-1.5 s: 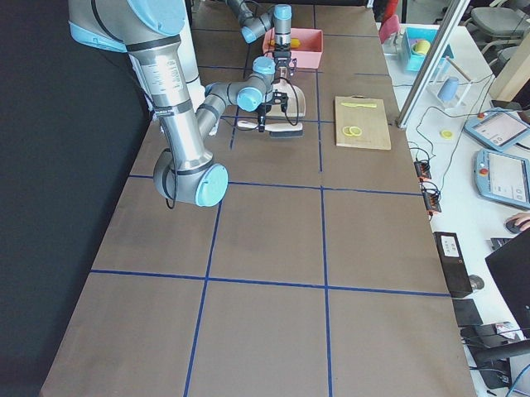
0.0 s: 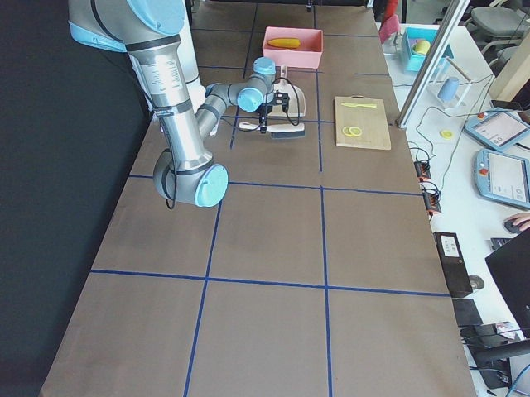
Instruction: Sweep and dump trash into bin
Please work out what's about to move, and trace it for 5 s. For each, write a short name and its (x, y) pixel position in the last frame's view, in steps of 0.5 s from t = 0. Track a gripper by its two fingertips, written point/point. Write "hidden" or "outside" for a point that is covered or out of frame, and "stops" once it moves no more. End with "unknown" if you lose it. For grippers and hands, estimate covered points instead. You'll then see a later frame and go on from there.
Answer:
white hand brush with dark bristles: (274, 129) (274, 153) (273, 177) (265, 213) (262, 227) stops
robot's left gripper: (316, 2)/(307, 8) outside outside stops
robot's right gripper: (263, 129)/(263, 134) (264, 146)/(264, 150) (261, 181)/(262, 185) (249, 214)/(250, 220) (248, 229)/(248, 235) (250, 223)/(250, 237) (257, 221)/(257, 244) (256, 251)/(259, 279) (247, 262)/(247, 293) stops

